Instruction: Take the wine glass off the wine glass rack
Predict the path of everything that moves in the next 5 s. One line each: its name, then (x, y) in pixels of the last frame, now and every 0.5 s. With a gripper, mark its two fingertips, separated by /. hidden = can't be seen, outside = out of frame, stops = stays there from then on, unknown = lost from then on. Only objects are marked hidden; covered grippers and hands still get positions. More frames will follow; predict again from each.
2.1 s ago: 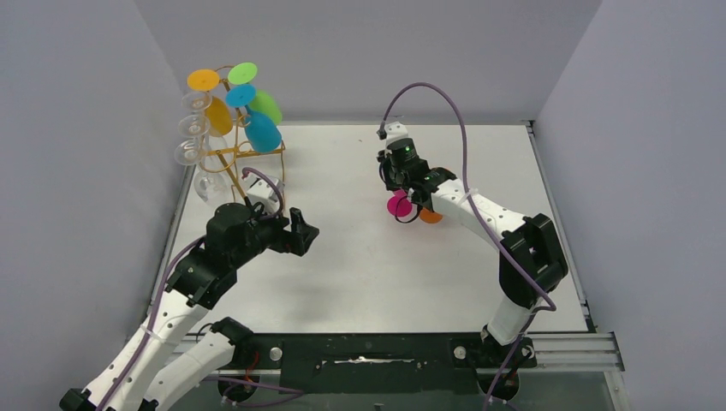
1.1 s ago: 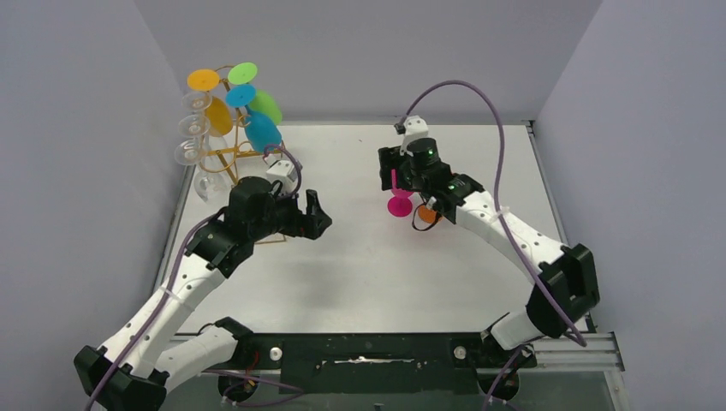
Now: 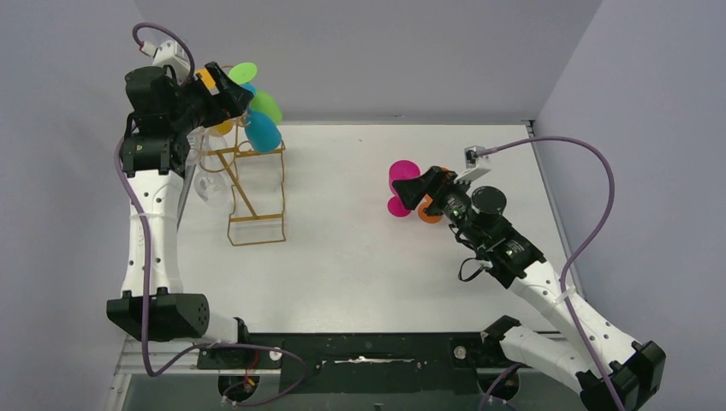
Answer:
robot's left gripper: (225, 102)/(250, 93) (222, 104)/(245, 93) (222, 106)/(238, 96) (218, 101)/(229, 90) (223, 100)/(231, 93) (226, 100)/(231, 96) (231, 99)/(234, 96) (232, 96)/(232, 95) (236, 93)/(236, 93) stops

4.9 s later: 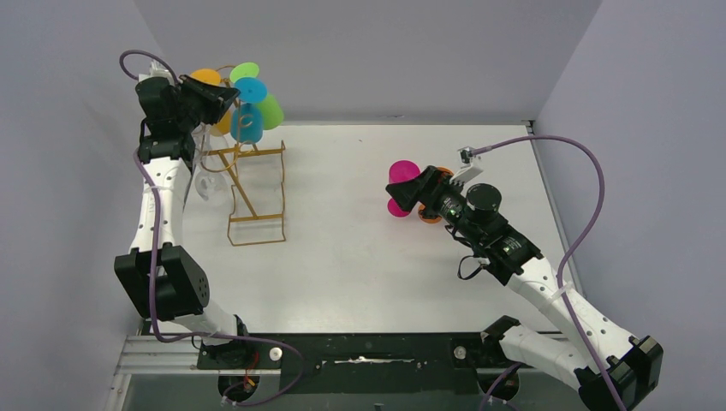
blue wine glass: (248, 111) (252, 108) (256, 111) (292, 143) (328, 174) (349, 196) (355, 210) (358, 216) (360, 214) (357, 213) (350, 213)
robot's left gripper: (238, 89)/(238, 89) (240, 85)/(240, 85) (246, 90)/(246, 90) (279, 96)/(279, 96) (331, 153)/(331, 153) (342, 197)/(342, 197) (345, 204)/(345, 204) (346, 210)/(346, 210) (348, 220)/(352, 222) (365, 228)/(365, 228) (361, 228)/(361, 228)
robot's right gripper: (389, 186)/(411, 191) (390, 187)/(413, 193) (391, 187)/(414, 193) (391, 186)/(414, 193) (397, 189)/(419, 195) (384, 194)/(402, 194) (369, 202)/(379, 197) (363, 208)/(364, 207) (363, 208)/(363, 208) (360, 210)/(360, 210) (358, 210)/(364, 204)

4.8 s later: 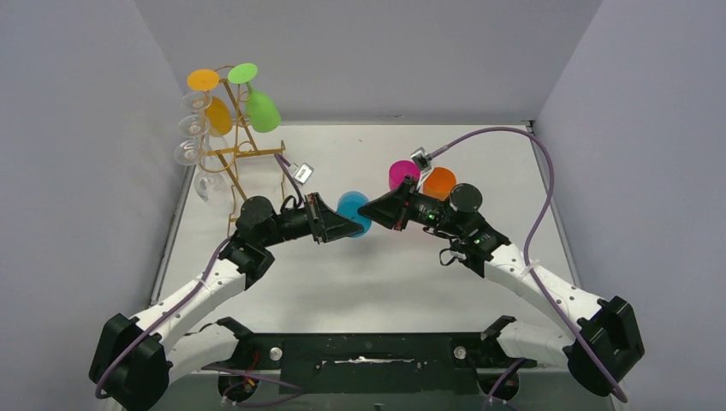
blue wine glass: (355, 213) (340, 211) (344, 237) (347, 236) (349, 242) (350, 250) (350, 250) (351, 249) (365, 244) (406, 231) (457, 228)
robot's left gripper: (364, 227)/(364, 227) (351, 243)/(351, 243) (345, 281)/(345, 281) (344, 284)/(344, 284) (342, 290)/(342, 290) (340, 297)/(340, 297) (337, 295)/(337, 295) (337, 287)/(334, 305) (332, 265)/(334, 297) (324, 248)/(336, 273) (330, 234)/(346, 252)
robot's right gripper: (358, 209)/(359, 209) (370, 198)/(382, 190) (403, 181)/(423, 181) (393, 192)/(411, 192) (362, 211)/(376, 210) (346, 229)/(351, 226) (348, 227)/(348, 227) (346, 226)/(346, 226) (355, 219)/(356, 219) (399, 210)/(399, 210) (474, 214)/(474, 214)

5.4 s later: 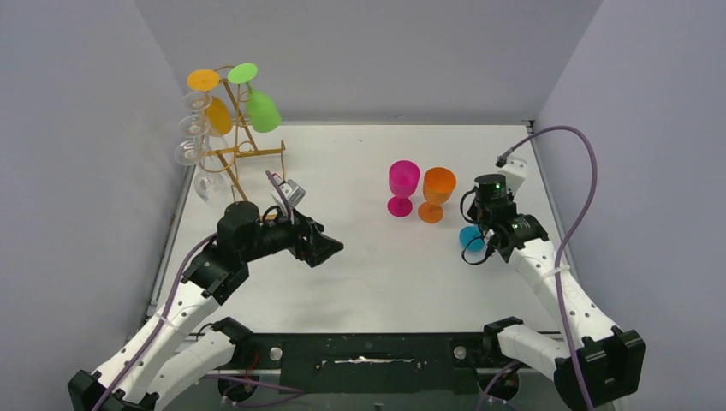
blue wine glass: (482, 220) (473, 210) stops
robot's left gripper: (326, 229)/(343, 244) (322, 226)/(340, 241) (321, 227)/(340, 241) (321, 227)/(340, 241) (322, 223)/(341, 237) (323, 176)/(348, 190) (245, 103)/(271, 98) (223, 86)/(243, 72) (224, 83)/(236, 68) (237, 85)/(244, 72) (237, 82)/(239, 77)
robot's right gripper: (480, 204)/(480, 204) (464, 193)/(464, 193) (458, 191)/(459, 191) (457, 188)/(460, 189) (457, 182)/(462, 182) (441, 185)/(461, 189) (428, 186)/(448, 190) (422, 186)/(441, 193) stops

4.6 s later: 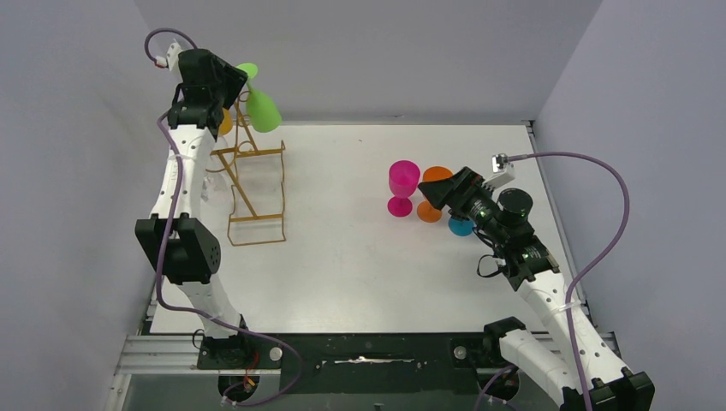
green wine glass: (258, 100) (261, 98) (254, 100) (254, 102) (252, 99) (252, 93) (253, 90) (273, 101) (302, 119) (331, 137) (354, 187)
robot's left gripper: (237, 85)/(243, 73) (237, 81)/(239, 77) (238, 77)/(238, 77) (237, 78)/(237, 78) (235, 76)/(235, 76) (238, 70)/(238, 70) (240, 69)/(240, 69) (249, 70)/(249, 70) (279, 80)/(279, 80) (326, 128)/(326, 128) (352, 190)/(352, 190)
robot's right gripper: (420, 185)/(438, 193) (421, 184)/(439, 192) (422, 184)/(439, 192) (422, 183)/(439, 192) (424, 183)/(439, 194) (426, 182)/(441, 193) (426, 182)/(441, 193) (426, 182)/(441, 193) (426, 181)/(441, 193) (423, 183)/(438, 193) (389, 195)/(402, 197)

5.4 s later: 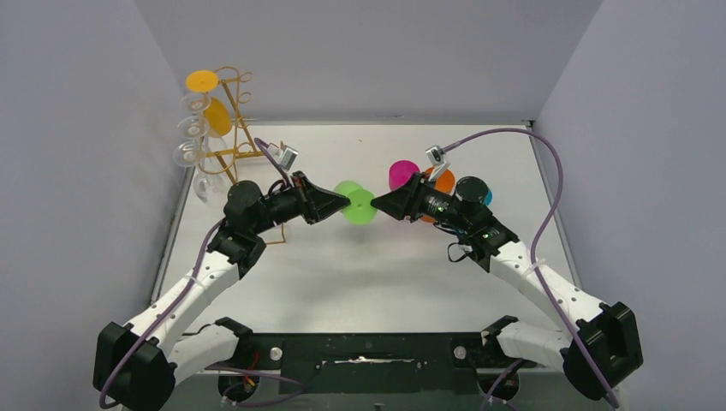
green wine glass: (356, 202) (360, 209) (359, 211) (358, 214) (356, 225) (353, 237) (353, 247) (355, 249) (359, 246) (372, 240) (429, 244)
robot's left gripper: (350, 200)/(350, 200) (350, 202)/(350, 202) (349, 218)/(354, 221) (356, 227)/(357, 227) (357, 227)/(357, 227) (351, 259)/(351, 259) (338, 292)/(338, 292) (338, 294)/(338, 294) (337, 292)/(337, 294) (340, 274)/(333, 305) (330, 247)/(339, 273)
robot's right gripper: (372, 201)/(377, 200) (367, 203)/(367, 203) (366, 206)/(366, 206) (364, 207)/(364, 207) (361, 212)/(361, 212) (390, 192)/(400, 189) (396, 195)/(410, 196) (355, 220)/(358, 219) (358, 219)/(358, 219) (363, 218)/(363, 218) (423, 220)/(424, 220)

